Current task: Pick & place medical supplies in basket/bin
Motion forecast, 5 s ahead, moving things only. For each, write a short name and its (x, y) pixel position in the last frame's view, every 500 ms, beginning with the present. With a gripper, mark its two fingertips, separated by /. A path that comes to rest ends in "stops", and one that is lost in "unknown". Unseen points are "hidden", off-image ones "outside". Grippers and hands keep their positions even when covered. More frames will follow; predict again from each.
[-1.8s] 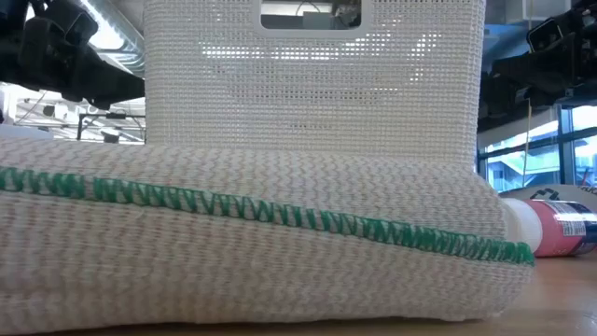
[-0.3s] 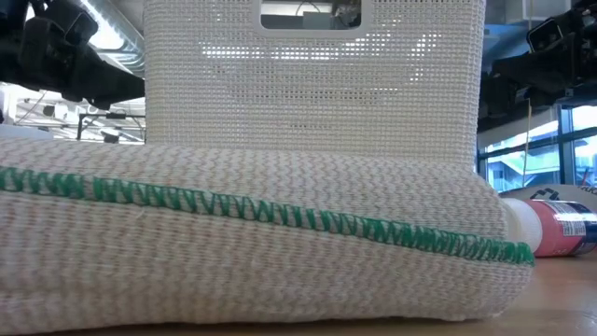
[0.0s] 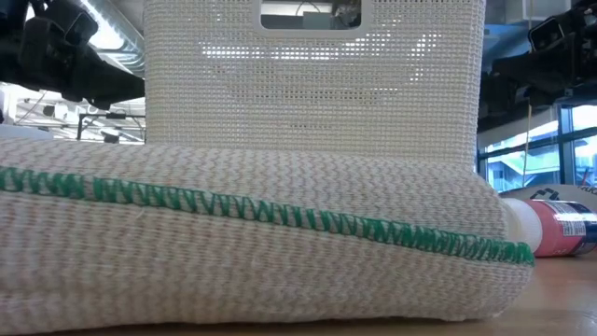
left gripper: (160, 86)/(160, 91) (160, 86)/(160, 91) (164, 88)/(162, 92) (171, 78)/(168, 86) (173, 74)/(168, 84) (171, 74)/(165, 89) (170, 75)/(164, 90) (169, 74)/(162, 91) (168, 72)/(160, 93) (172, 78)/(161, 99) (178, 88)/(164, 107)

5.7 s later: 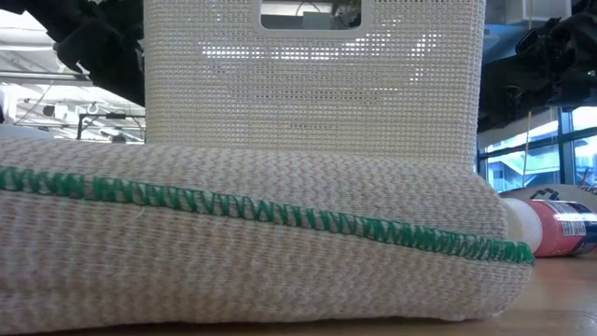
left gripper: (187, 103)/(168, 118) (183, 114)/(165, 128) (181, 121)/(165, 133) (183, 145)/(168, 152) (164, 166)/(157, 169) (168, 145)/(161, 148) (205, 65)/(198, 68) (272, 73)/(267, 75) (285, 110)/(278, 111) (298, 147)/(290, 148) (312, 154)/(289, 154)

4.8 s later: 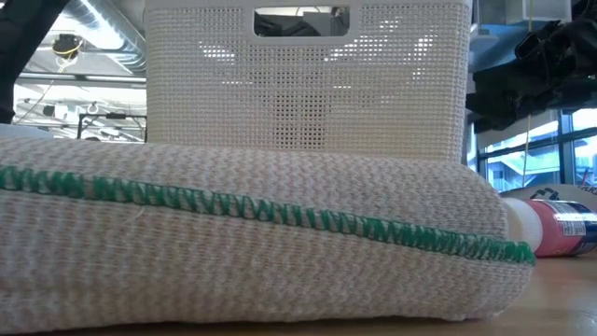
left gripper: (306, 170)/(297, 170) (315, 105)/(284, 105) outside outside outside (82, 105)/(49, 114) (72, 122)/(38, 130) (60, 144)/(24, 151) (47, 166)/(10, 171) outside outside

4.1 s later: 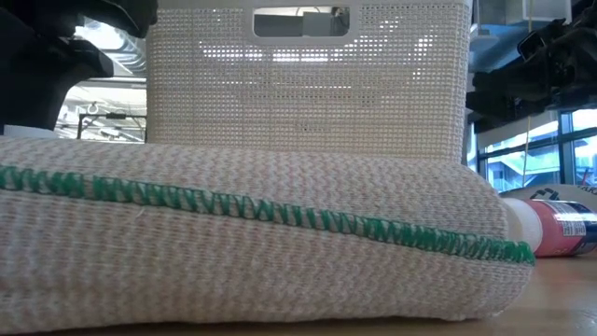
left gripper: (45, 170)/(7, 175) outside outside outside outside (303, 157)/(271, 161) (305, 157)/(269, 161) (308, 157)/(267, 161) outside outside outside

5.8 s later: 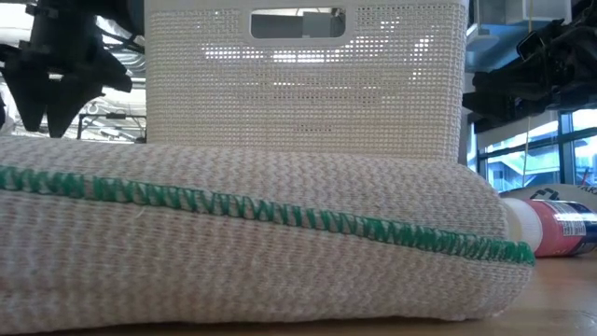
left gripper: (56, 138)/(32, 132) (64, 140)/(41, 135) (71, 142)/(50, 139) (63, 161)/(39, 157) (51, 183)/(24, 177) (43, 202)/(12, 196) (45, 205)/(13, 200) (40, 205)/(11, 200) (28, 205)/(6, 200) (16, 206)/(2, 200) (10, 208)/(0, 203)

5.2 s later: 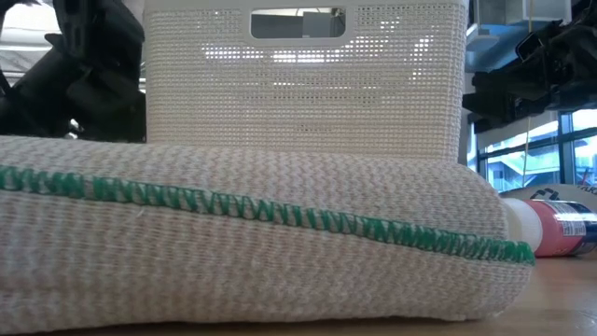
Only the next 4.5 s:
white woven plastic basket: (304, 125) (317, 125) (330, 124) (357, 123) (362, 123) stops
left gripper: (7, 209)/(0, 203) (15, 203)/(7, 198) (22, 196)/(13, 192) (45, 138)/(38, 139) outside outside outside (291, 162)/(280, 164) (296, 148)/(279, 151) (297, 127)/(272, 131)

